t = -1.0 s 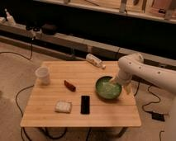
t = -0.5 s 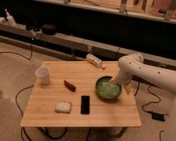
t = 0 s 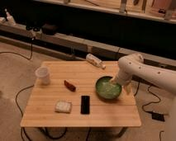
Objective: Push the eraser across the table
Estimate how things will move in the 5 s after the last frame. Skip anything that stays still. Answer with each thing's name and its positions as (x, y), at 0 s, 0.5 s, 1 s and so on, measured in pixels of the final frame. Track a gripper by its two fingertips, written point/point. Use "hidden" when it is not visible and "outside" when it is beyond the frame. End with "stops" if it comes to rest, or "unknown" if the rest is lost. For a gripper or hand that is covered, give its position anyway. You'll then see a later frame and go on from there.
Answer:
black rectangular eraser: (85, 105) (85, 105) (85, 105) (85, 105) (85, 105) (85, 105) (85, 105) (85, 105) (85, 105) (81, 104) (72, 104)
white rectangular sponge: (63, 107) (63, 107) (63, 107) (63, 107) (63, 107) (63, 107) (63, 107) (63, 107) (63, 107) (61, 107) (57, 106)
robot's right gripper: (127, 95)/(111, 85) (127, 95)/(111, 85) (127, 95)/(111, 85) (120, 93)/(107, 86) (110, 98)/(103, 96) (107, 103)/(100, 102) (101, 110)/(94, 109) (96, 110)/(89, 110) (94, 109)/(87, 109) (90, 108)/(84, 109) (81, 109)/(74, 110)

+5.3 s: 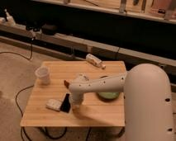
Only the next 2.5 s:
black rectangular eraser: (67, 103) (63, 100) (56, 98) (48, 98) (45, 98) (45, 98)
white rectangular sponge: (54, 105) (50, 104) (44, 105) (36, 105) (33, 105) (33, 105)
robot's right gripper: (78, 108)/(72, 109) (74, 103)/(67, 104) (67, 101)/(60, 102) (61, 100)/(54, 102) (59, 101)/(53, 102) (63, 100)/(49, 103)

